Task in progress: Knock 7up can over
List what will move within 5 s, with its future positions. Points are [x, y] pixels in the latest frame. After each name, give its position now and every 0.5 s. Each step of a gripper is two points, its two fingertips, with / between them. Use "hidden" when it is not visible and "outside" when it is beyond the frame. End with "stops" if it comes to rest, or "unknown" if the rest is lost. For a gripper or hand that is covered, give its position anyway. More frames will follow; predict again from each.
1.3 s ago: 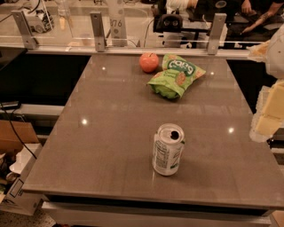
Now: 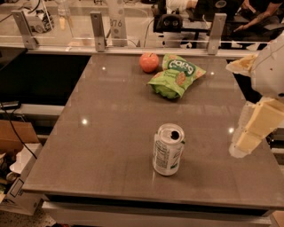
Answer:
silver 7up can: [168, 149] [168, 149] [168, 149] [168, 149] [168, 149] [168, 149] [169, 146] [172, 140] [178, 135] [187, 133] [198, 130]
robot gripper with yellow fingers: [236, 153]/[228, 67] [208, 165]/[203, 79] [191, 172]/[187, 89] [180, 177]/[178, 96] [175, 181]/[174, 101] [165, 165]/[167, 115] [162, 154]/[164, 118] [162, 146]/[164, 114] [167, 142]/[168, 111] [176, 140]/[174, 111] [187, 139]/[184, 110]

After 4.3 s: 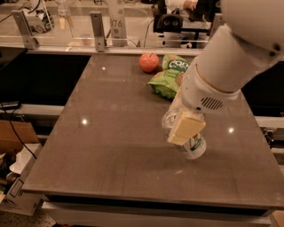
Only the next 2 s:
silver 7up can: [184, 134] [194, 131] [198, 129] [196, 128] [191, 130]
robot gripper with yellow fingers: [172, 141]/[171, 111] [183, 139]/[181, 110] [188, 138]/[184, 110] [190, 142]/[186, 108] [193, 156]/[189, 97]

